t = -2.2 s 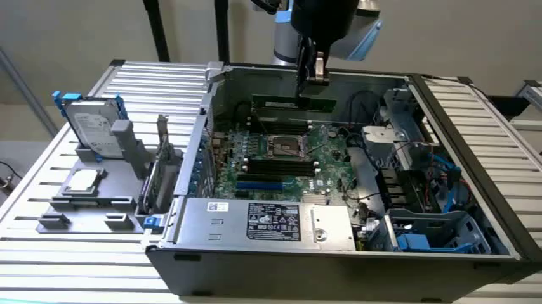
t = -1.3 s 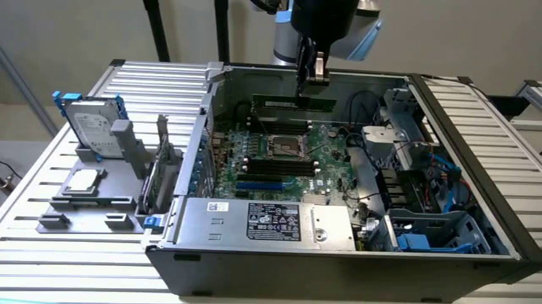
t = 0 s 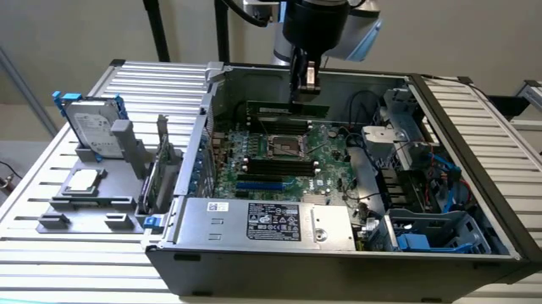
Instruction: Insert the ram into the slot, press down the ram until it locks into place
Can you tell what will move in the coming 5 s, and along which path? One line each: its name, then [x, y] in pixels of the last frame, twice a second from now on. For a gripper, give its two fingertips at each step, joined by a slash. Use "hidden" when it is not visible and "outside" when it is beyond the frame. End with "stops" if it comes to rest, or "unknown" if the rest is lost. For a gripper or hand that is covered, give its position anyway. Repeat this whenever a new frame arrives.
green RAM stick: [288, 110] [284, 114] [283, 118] [282, 122] [282, 126] [282, 129] [282, 133] [282, 137] [282, 141] [283, 145] [283, 148]
gripper: [293, 110]/[293, 111] [289, 114]/[289, 116] [288, 119]/[288, 120] [287, 123]/[287, 124] [287, 127]/[287, 128] [286, 131]/[287, 132] [286, 135]/[287, 136] [286, 139]/[287, 140] [287, 142]/[287, 144] [287, 146]/[287, 148] [288, 150]/[288, 151]

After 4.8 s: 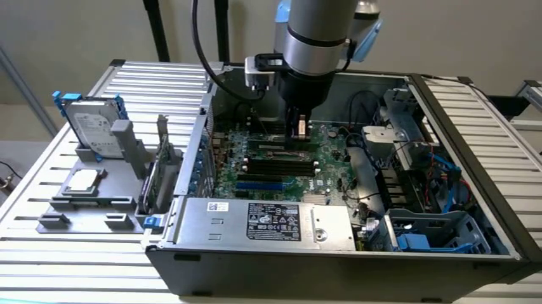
green RAM stick: [283, 147] [283, 151] [283, 154] [283, 158] [282, 160] stops
gripper: [287, 149]/[288, 150] [287, 152]/[288, 154] [287, 156]/[287, 158] [286, 160]/[287, 161] [286, 163]/[286, 165] stops

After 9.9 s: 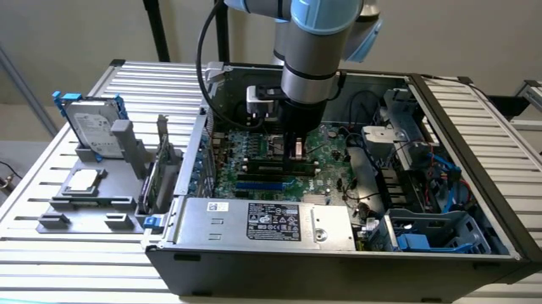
gripper: [285, 168]/[286, 172] [285, 163]/[286, 169] [285, 159]/[286, 166] [284, 161]/[284, 162] [284, 161]/[284, 161] [284, 161]/[284, 161] [284, 161]/[284, 161] [283, 163]/[283, 163] [283, 164]/[283, 165] stops

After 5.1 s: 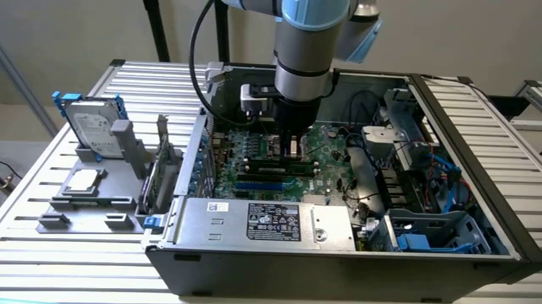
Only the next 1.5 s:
gripper: [282, 169]/[282, 169] [282, 167]/[282, 167] [283, 160]/[283, 160] [284, 152]/[284, 152]

